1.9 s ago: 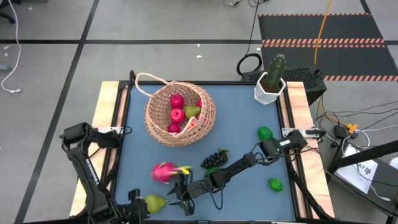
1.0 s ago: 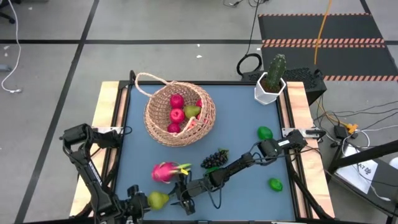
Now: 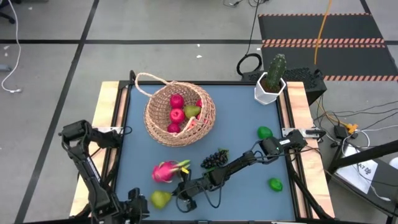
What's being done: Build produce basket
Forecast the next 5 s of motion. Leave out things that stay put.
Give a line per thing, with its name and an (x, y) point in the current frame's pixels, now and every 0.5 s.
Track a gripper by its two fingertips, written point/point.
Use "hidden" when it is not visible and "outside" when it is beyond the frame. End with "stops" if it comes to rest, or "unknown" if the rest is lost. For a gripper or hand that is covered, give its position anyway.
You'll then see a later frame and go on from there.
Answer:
yellow-green pear: (161, 199) (168, 186) (174, 178) (177, 175) (178, 177) (179, 178) (179, 178) (179, 178) (179, 178) (186, 181) (199, 186)
robot's left gripper: (149, 212)/(149, 215) (164, 202)/(164, 205) (180, 172)/(181, 186) (184, 165)/(186, 182) (182, 164)/(185, 179) (183, 168)/(185, 179) (183, 168)/(185, 179) (183, 168)/(185, 179) (183, 169)/(184, 179) (185, 168)/(186, 179) (190, 172)/(190, 181)
robot's right gripper: (173, 193)/(172, 192) (178, 183)/(178, 183) (190, 172)/(189, 171) (190, 171)/(190, 171) (189, 172)/(189, 171) (188, 173)/(188, 173) (188, 173)/(188, 173) (188, 173)/(188, 173) (189, 178)/(188, 174) (195, 181)/(193, 168) (217, 187)/(216, 174)

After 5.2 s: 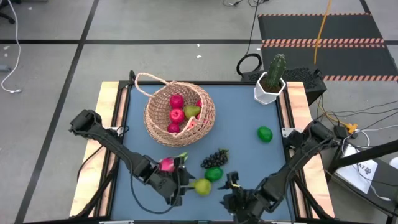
yellow-green pear: (201, 187) (201, 185) (201, 185) (201, 185) (202, 184) (201, 182) (196, 172) (190, 166) (189, 170) (190, 176) (190, 180)
robot's left gripper: (194, 178)/(194, 187) (185, 183)/(185, 193) (186, 181)/(186, 192) (188, 181)/(189, 187) (189, 183)/(189, 184) (189, 184)/(189, 184) (186, 170)/(186, 170) (181, 158)/(181, 158) (180, 158)/(180, 158) (185, 166)/(185, 166) (187, 172)/(187, 172)

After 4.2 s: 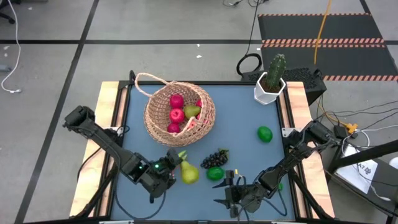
yellow-green pear: (189, 173) (190, 177) (191, 181) (192, 184) (192, 184) (201, 175) (209, 152) (194, 138) (173, 113) (165, 95) (169, 96)
robot's left gripper: (181, 160)/(181, 160) (187, 172)/(186, 172) (187, 172)/(187, 172) (187, 170)/(187, 170) (187, 170)/(187, 170) (193, 164)/(193, 164) (199, 150)/(199, 150) (195, 146)/(195, 147) (169, 121)/(169, 121) (161, 101)/(161, 102) (155, 100)/(155, 101)

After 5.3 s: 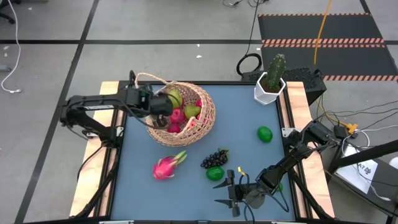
yellow-green pear: (172, 100) (169, 103) (167, 106) stops
robot's left gripper: (159, 104)/(159, 104) (159, 106)/(159, 106) (157, 106)/(158, 107) (160, 106)/(160, 107) (159, 109)/(160, 111) (162, 126)/(163, 127) (160, 137)/(161, 139) (160, 142)/(161, 143) stops
robot's right gripper: (214, 200)/(213, 188) (215, 200)/(213, 188) (215, 201)/(214, 190) (215, 201)/(214, 190) (214, 195)/(214, 184) (218, 167)/(219, 157) (206, 165)/(208, 154) (184, 174)/(183, 164) (182, 165)/(181, 158) (181, 164)/(179, 158) (181, 160)/(180, 157)

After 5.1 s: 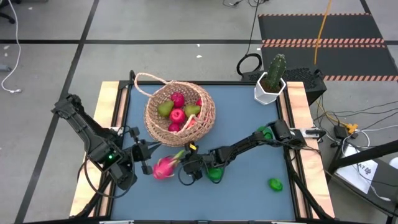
pink dragon fruit: (167, 166) (169, 174) (172, 178) (177, 173) (183, 162) (190, 150) (197, 154) (199, 167) (199, 170) (202, 173) (205, 177)
red and black case: hidden hidden hidden hidden hidden hidden hidden hidden (12, 215) (50, 169) (97, 112)
robot's left gripper: (160, 142)/(161, 144) (160, 142)/(161, 144) (160, 142)/(161, 144) (165, 151)/(165, 153) (165, 153)/(166, 155) (165, 154)/(165, 156) (165, 154)/(166, 156) (165, 154)/(166, 156) (165, 154)/(166, 155) (168, 156)/(168, 158) (174, 164)/(175, 172)
robot's right gripper: (181, 160)/(180, 159) (180, 165)/(180, 165) (177, 166)/(177, 166) (179, 161)/(179, 161) (187, 153)/(187, 153) (197, 134)/(197, 134) (202, 137)/(202, 136) (203, 152)/(203, 152) (203, 152)/(203, 152) (203, 153)/(203, 152) (206, 162)/(206, 162)

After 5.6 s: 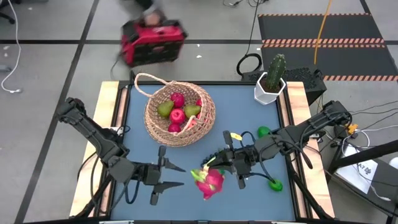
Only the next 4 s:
pink dragon fruit: (209, 181) (206, 167) (206, 168) (203, 167) (200, 166) (195, 161) (187, 133) (180, 99) (178, 101)
red and black case: (153, 43) (216, 21) (276, 10) (328, 4) hidden hidden hidden hidden hidden
robot's left gripper: (186, 172)/(184, 184) (196, 162)/(196, 173) (198, 161)/(197, 170) (197, 165)/(197, 166) (196, 167)/(196, 168) (194, 168)/(194, 168) (181, 136)/(181, 136) (179, 86)/(180, 87) (178, 92)/(178, 93)
robot's right gripper: (208, 166)/(208, 166) (206, 154)/(206, 154) (206, 154)/(206, 154) (207, 157)/(207, 155) (216, 169)/(216, 156) (230, 194)/(229, 182) (226, 189)/(225, 178) (224, 183)/(224, 172) (224, 183)/(224, 172)

